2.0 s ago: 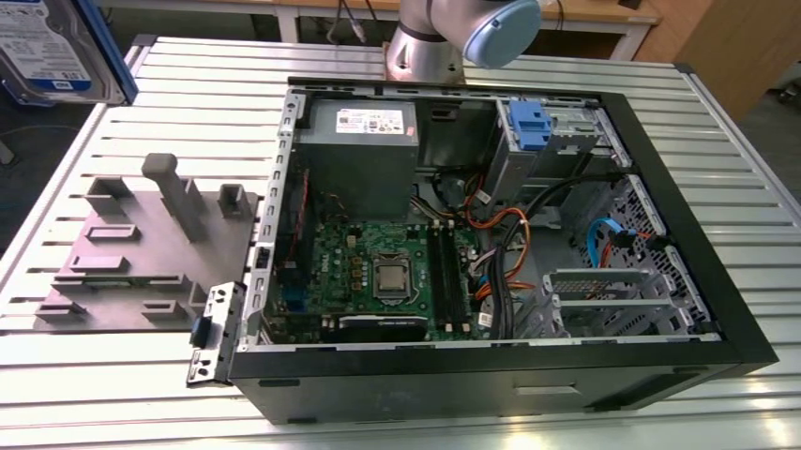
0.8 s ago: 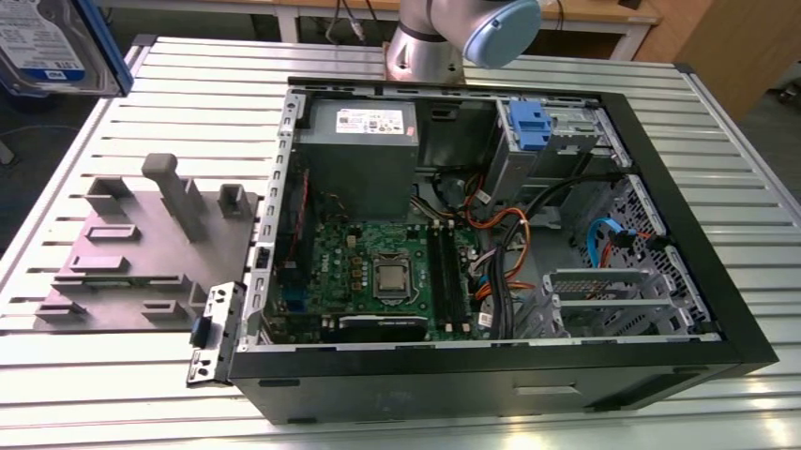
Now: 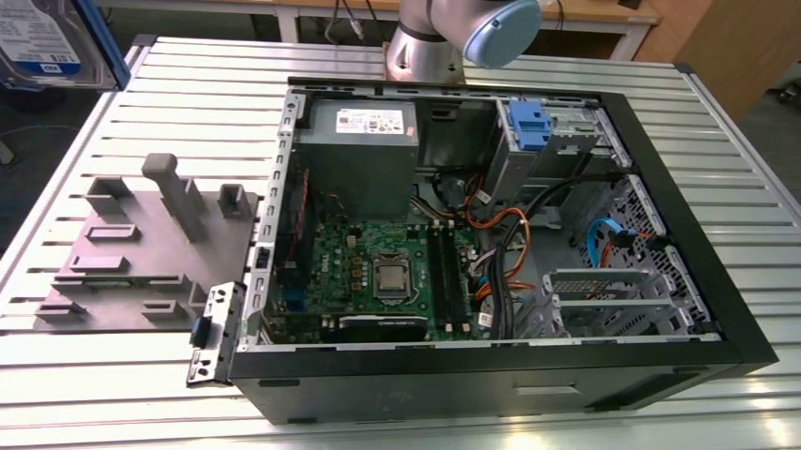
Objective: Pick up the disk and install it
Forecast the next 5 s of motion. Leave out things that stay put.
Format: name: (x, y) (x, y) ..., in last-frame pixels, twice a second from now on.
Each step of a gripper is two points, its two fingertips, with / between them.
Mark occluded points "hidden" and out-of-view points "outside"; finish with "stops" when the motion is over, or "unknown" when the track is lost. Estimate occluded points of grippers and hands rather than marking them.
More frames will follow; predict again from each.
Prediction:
hard disk in blue caddy: (28, 24) (26, 22) (26, 22) (31, 22) (37, 22) (47, 22) (58, 22) (74, 23) (89, 23) (105, 23) (121, 24)

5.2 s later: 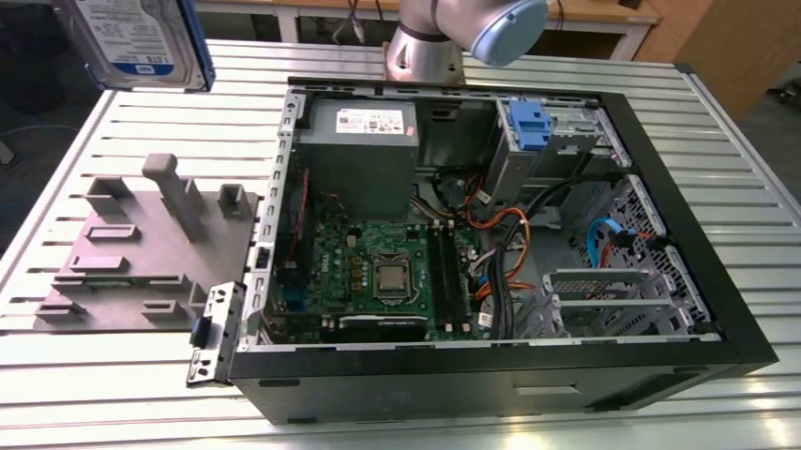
hard disk in blue caddy: (128, 24) (142, 24) (157, 24) (172, 24) (186, 24) (200, 24) (213, 24) (224, 24) (237, 24) (249, 24) (262, 24)

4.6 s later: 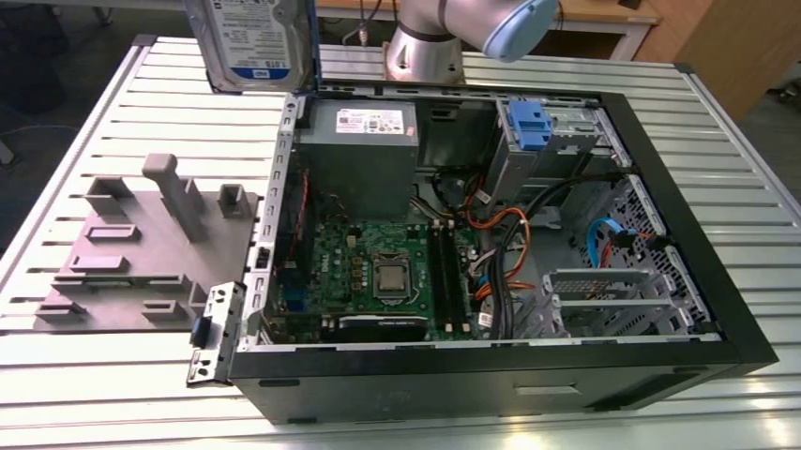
hard disk in blue caddy: (252, 24) (264, 24) (277, 24) (291, 24) (304, 24) (318, 24) (332, 24) (347, 25) (361, 25) (374, 25) (388, 25)

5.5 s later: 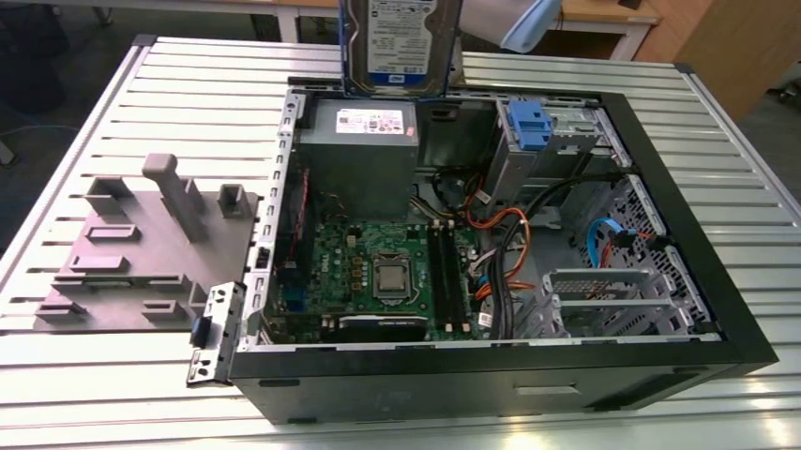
hard disk in blue caddy: (402, 25) (417, 25) (430, 25) (442, 25) (451, 25) (451, 25) (451, 25) (452, 28) (454, 32) (456, 37) (457, 42)

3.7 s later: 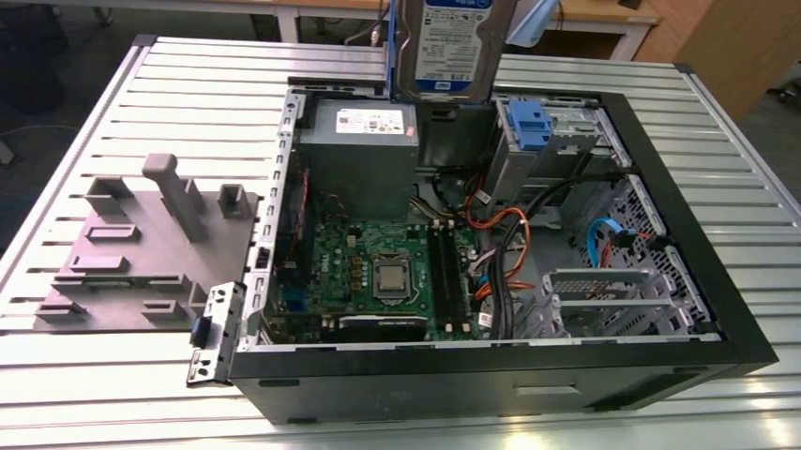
hard disk in blue caddy: (453, 29) (455, 34) (456, 39) (458, 44) (460, 49) (462, 55) (464, 61) (466, 66) (468, 73) (471, 79) (473, 85)
robot gripper: outside outside outside outside (469, 15)/(466, 9) (471, 19)/(467, 12) (473, 25)/(469, 18) (475, 31)/(471, 24) (476, 38)/(472, 30) (478, 44)/(474, 36) (480, 51)/(476, 42)

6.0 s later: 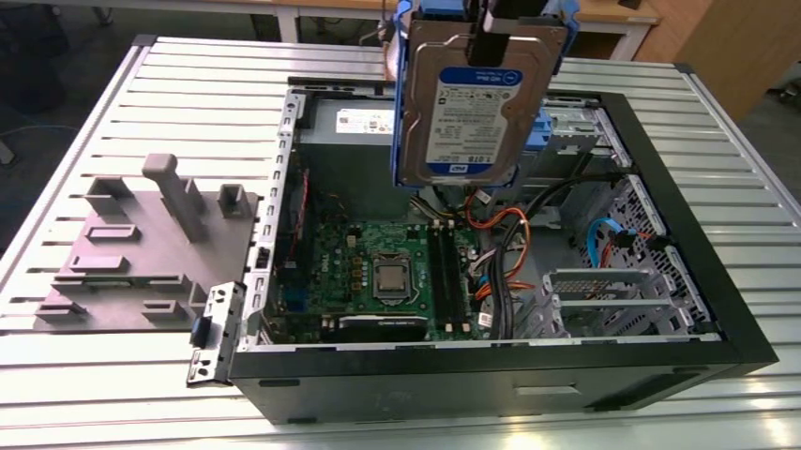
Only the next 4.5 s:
hard disk in blue caddy: (477, 98) (479, 105) (481, 113) (483, 120) (485, 127) (487, 134) (489, 141) (489, 142) (490, 140) (498, 141)
robot gripper: (484, 64)/(481, 55) (488, 73)/(483, 63) (491, 81)/(486, 72) (493, 90)/(488, 79) (496, 97)/(491, 87) (498, 105)/(493, 94) (501, 112)/(496, 101) (501, 113)/(496, 102) (501, 111)/(496, 100) (510, 112)/(505, 101)

